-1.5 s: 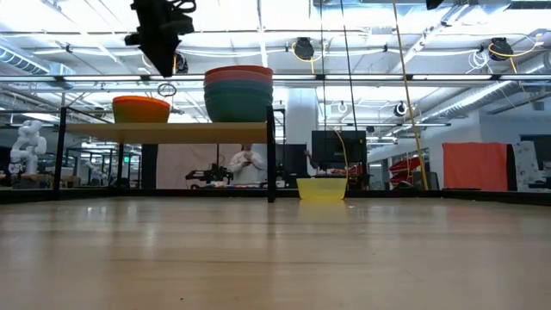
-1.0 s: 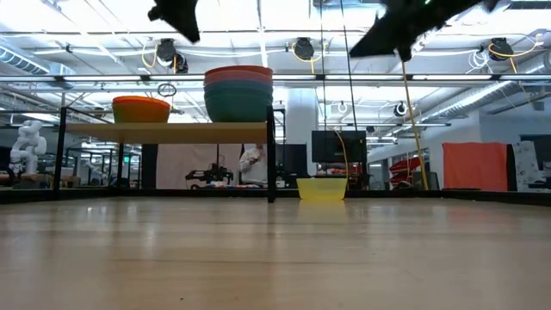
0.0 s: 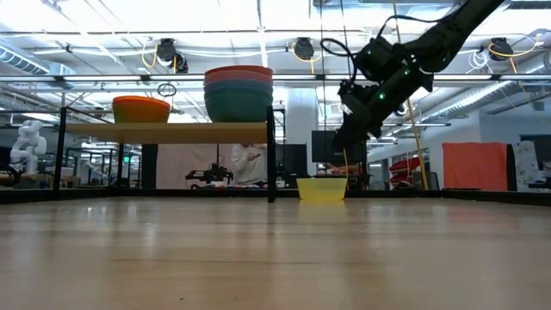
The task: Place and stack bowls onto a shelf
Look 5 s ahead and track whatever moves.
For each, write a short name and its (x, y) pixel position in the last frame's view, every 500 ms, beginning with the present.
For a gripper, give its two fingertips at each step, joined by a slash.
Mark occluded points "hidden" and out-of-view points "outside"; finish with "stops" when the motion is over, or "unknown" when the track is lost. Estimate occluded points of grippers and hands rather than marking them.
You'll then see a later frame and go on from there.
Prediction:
translucent yellow bowl: (322, 189) (321, 189) (319, 189) (318, 189) (317, 189) (316, 189) (316, 189) (317, 187) (317, 186) (318, 187) (319, 155)
robot's right gripper: (336, 139)/(338, 140) (339, 159)/(340, 159) (339, 171)/(340, 170) (331, 164)/(332, 162) (335, 171)/(335, 169) (331, 166)/(331, 163) (328, 164)/(328, 163) (328, 165)/(328, 163) (322, 174)/(322, 172) (319, 186)/(319, 186) (326, 175)/(326, 175)

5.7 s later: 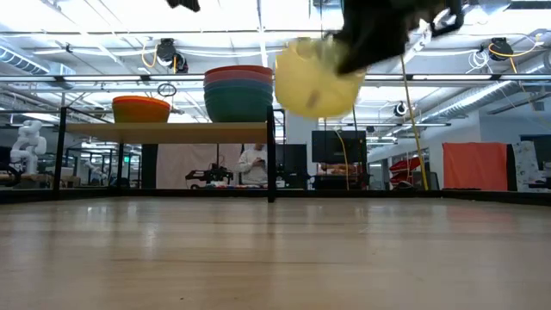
translucent yellow bowl: (319, 78) (313, 30) (311, 8) (313, 5) (313, 3) (314, 5) (316, 9) (315, 12) (308, 10) (302, 9) (301, 0)
robot's left gripper: (209, 3)/outside outside outside outside outside outside outside outside outside outside outside
robot's right gripper: (343, 78)/(343, 78) (341, 7)/(341, 7) outside outside outside outside outside outside outside outside outside

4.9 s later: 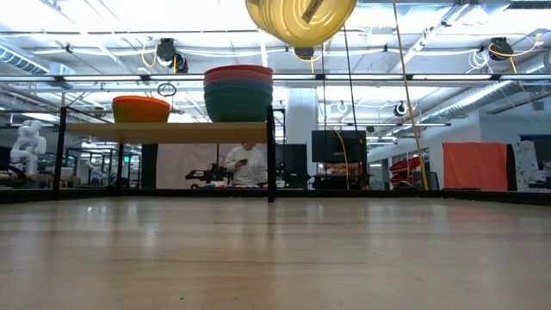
translucent yellow bowl: (301, 0) (300, 0) (296, 0) (267, 3) (248, 28) (217, 22) (162, 28) (141, 52) (138, 74) (137, 97) (139, 103)
robot's left gripper: outside outside outside outside outside outside (173, 9)/(173, 9) (150, 40)/(150, 40) (153, 60)/(153, 60) (149, 84)/(149, 84) (152, 85)/(153, 85)

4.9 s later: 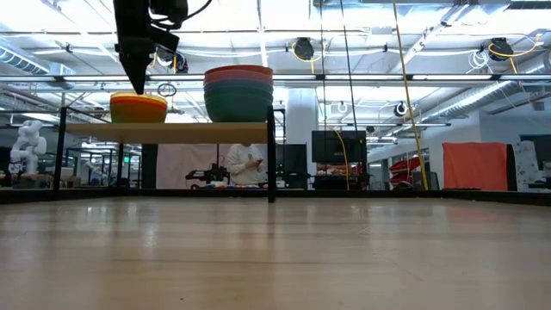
robot's left gripper: (153, 86)/(153, 86) (158, 53)/(159, 53) outside outside outside outside outside outside outside outside outside
robot's right gripper: outside outside outside outside outside outside outside (433, 13)/(433, 13) (431, 24)/(431, 24) (425, 59)/(425, 59) (425, 72)/(425, 72)

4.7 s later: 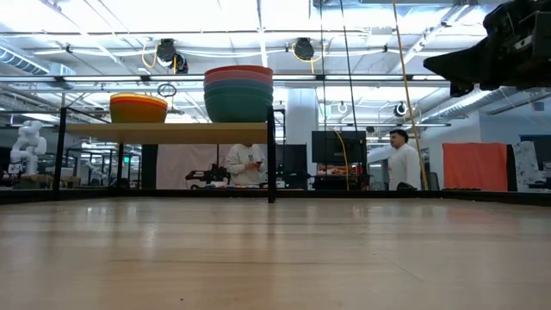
robot's left gripper: outside outside outside (134, 17)/(133, 17) (144, 36)/(144, 35) (133, 45)/(133, 45) (109, 37)/(107, 36) (104, 35)/(99, 32) stops

